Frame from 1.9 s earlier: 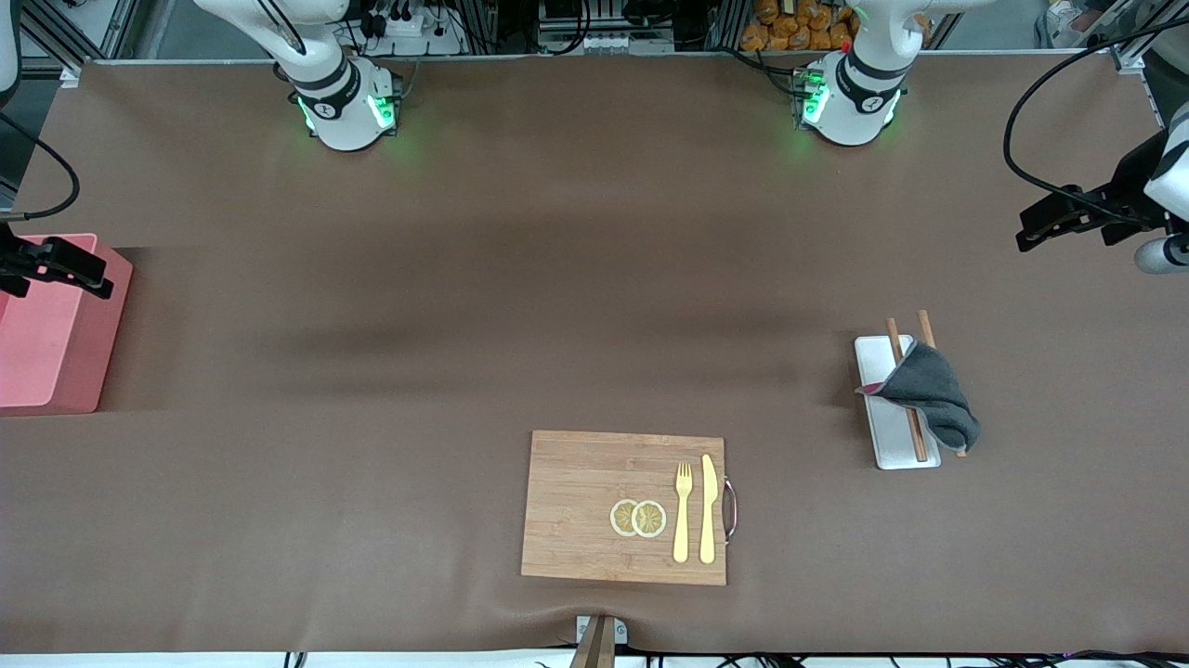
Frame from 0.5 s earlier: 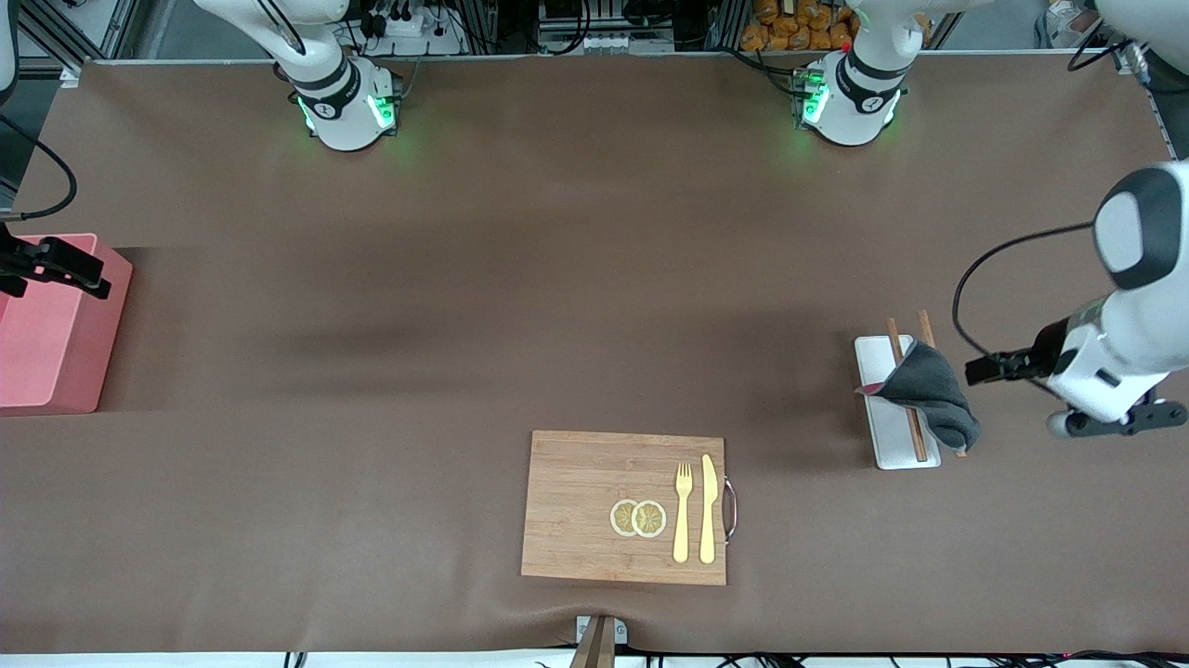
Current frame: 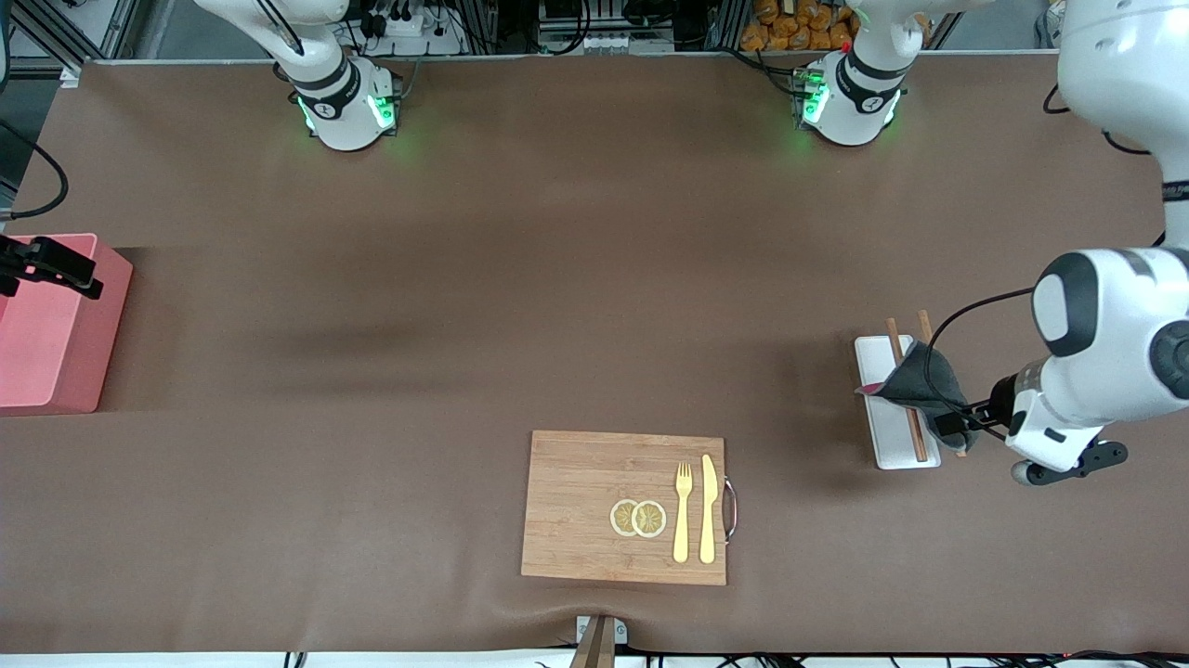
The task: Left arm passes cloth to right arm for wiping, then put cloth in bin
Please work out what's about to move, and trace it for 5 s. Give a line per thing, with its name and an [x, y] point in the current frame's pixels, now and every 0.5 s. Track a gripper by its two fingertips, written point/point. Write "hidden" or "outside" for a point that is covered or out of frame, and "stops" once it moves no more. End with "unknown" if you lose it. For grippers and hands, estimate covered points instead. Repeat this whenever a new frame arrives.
grey and pink cloth: [925, 392] [925, 392] [925, 392] [925, 392] [925, 392] [917, 390] [866, 385] [770, 363] [663, 350] [567, 350] [517, 339]
robot's left gripper: [943, 427]/[997, 411] [940, 437]/[991, 415] [942, 435]/[981, 416] [950, 429]/[964, 422] [956, 426]/[957, 425] [949, 417]/[951, 417] [908, 388]/[909, 387] [794, 350]/[796, 349] [680, 340]/[682, 339] [563, 328]/[563, 327] [497, 307]/[498, 306]
robot's right gripper: [18, 289]/[96, 292] [8, 288]/[86, 291] outside/[77, 291] [1, 287]/[78, 292] [11, 283]/[86, 291] [78, 264]/[132, 285] [169, 247]/[204, 286] [279, 235]/[301, 290] [347, 271]/[358, 334] [430, 310]/[439, 371] [482, 318]/[492, 375]

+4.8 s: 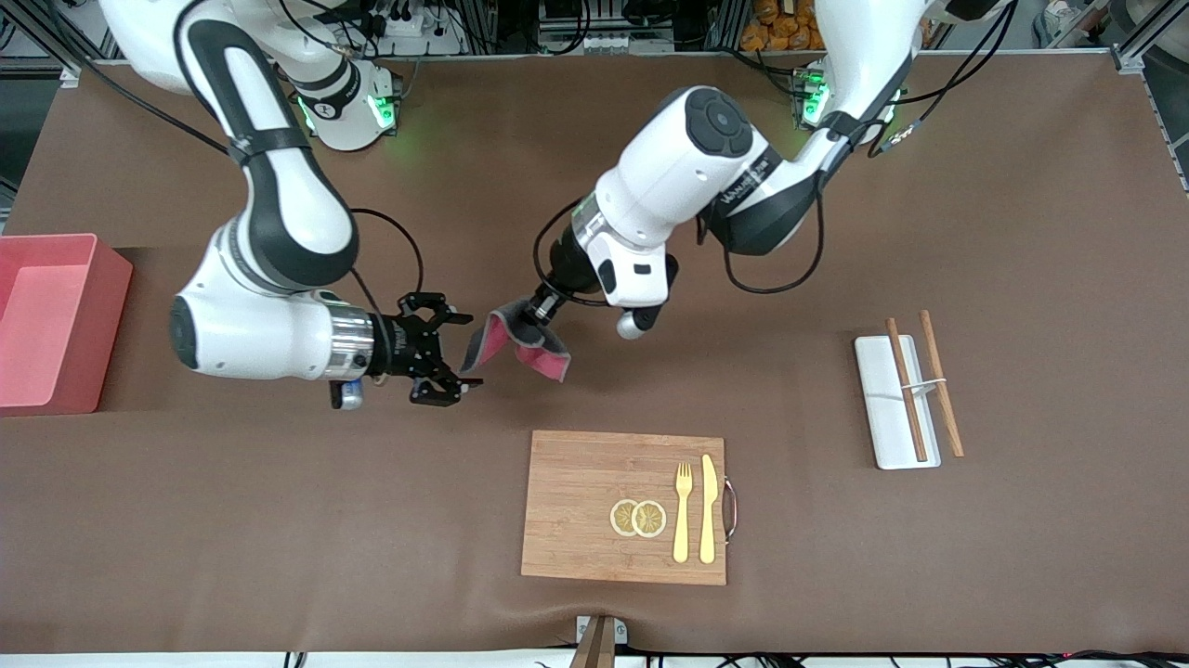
grey and pink cloth: [518, 341] [515, 335] [511, 329] [498, 325] [465, 345] [449, 372] [418, 399] [312, 414] [190, 404] [145, 404] [250, 417]
robot's left gripper: [526, 317]/[527, 316] [491, 305]/[491, 304] [493, 308]/[493, 307] [497, 324]/[509, 299] [640, 365]/[667, 315] [738, 338]/[782, 298] [854, 323]/[912, 295] [961, 277]/[1033, 265] [979, 265]/[1051, 257] stops
robot's right gripper: [469, 321]/[478, 379] [510, 313]/[522, 365] [519, 337]/[521, 346] [510, 346]/[510, 348] [455, 375]/[456, 377] [438, 405]/[439, 407] [408, 428]/[409, 430] [311, 445]/[313, 446] [172, 427]/[173, 428] [147, 429]/[149, 430] [245, 442]/[246, 443]

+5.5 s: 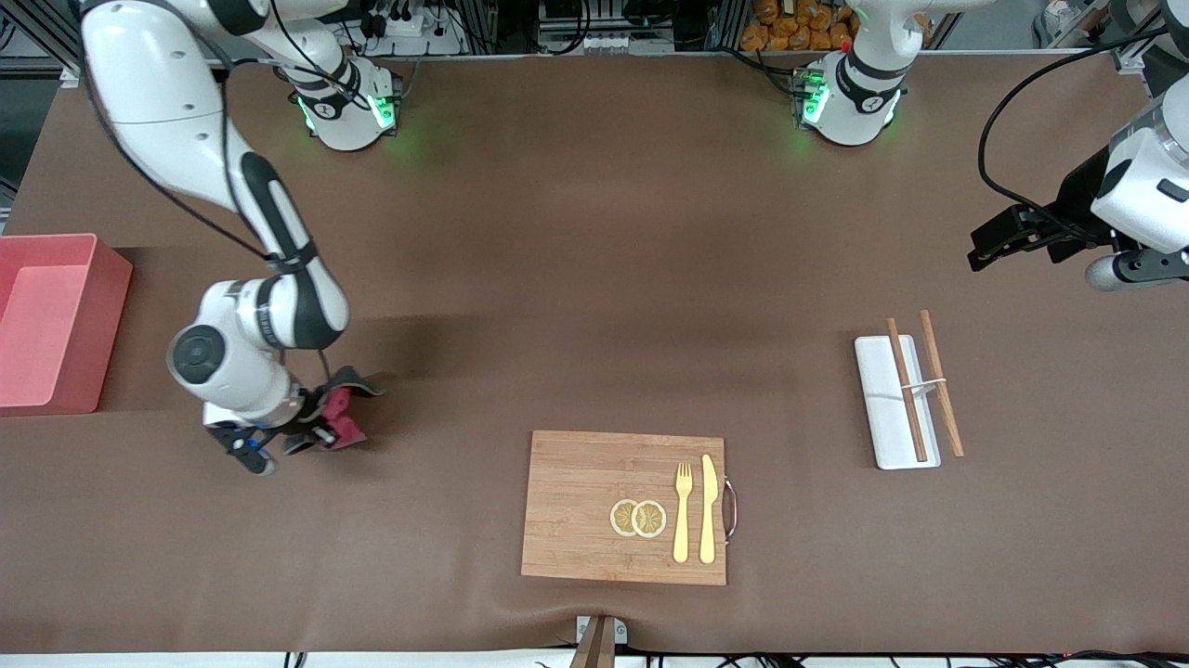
grey and pink cloth: [336, 412] [373, 400] [242, 404] [62, 365] [8, 331] [4, 341] [35, 358] stops
robot's left gripper: [975, 265]/[1048, 257] [975, 265]/[1047, 257] [974, 264]/[1047, 256] [975, 261]/[1047, 253] [974, 259]/[1047, 251] [974, 259]/[1046, 250] [974, 259]/[1046, 250] [998, 254]/[1074, 243] stops
robot's right gripper: [329, 434]/[330, 435] [357, 426]/[358, 427] [236, 436]/[238, 437] [65, 397]/[67, 398] outside outside outside/[8, 370] outside outside/[30, 379] [100, 384]/[156, 397] [121, 334]/[183, 344]

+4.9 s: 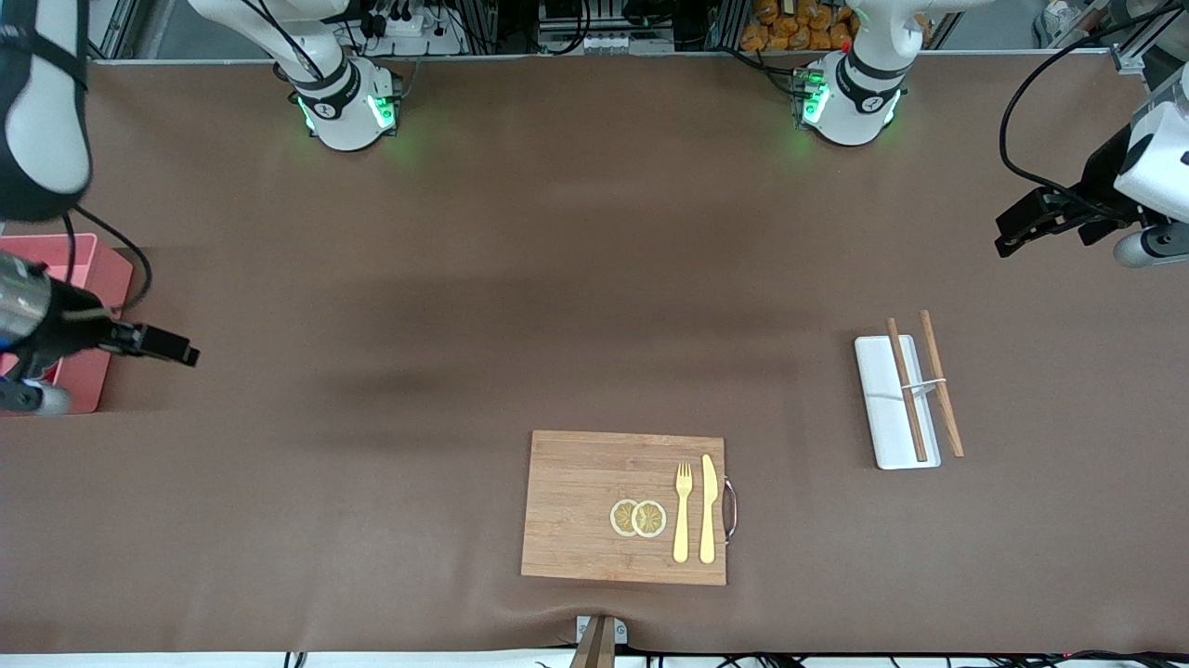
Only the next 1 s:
robot's right gripper: [129, 347]/[192, 357] [82, 285]/[144, 295] [18, 293]/[86, 303]

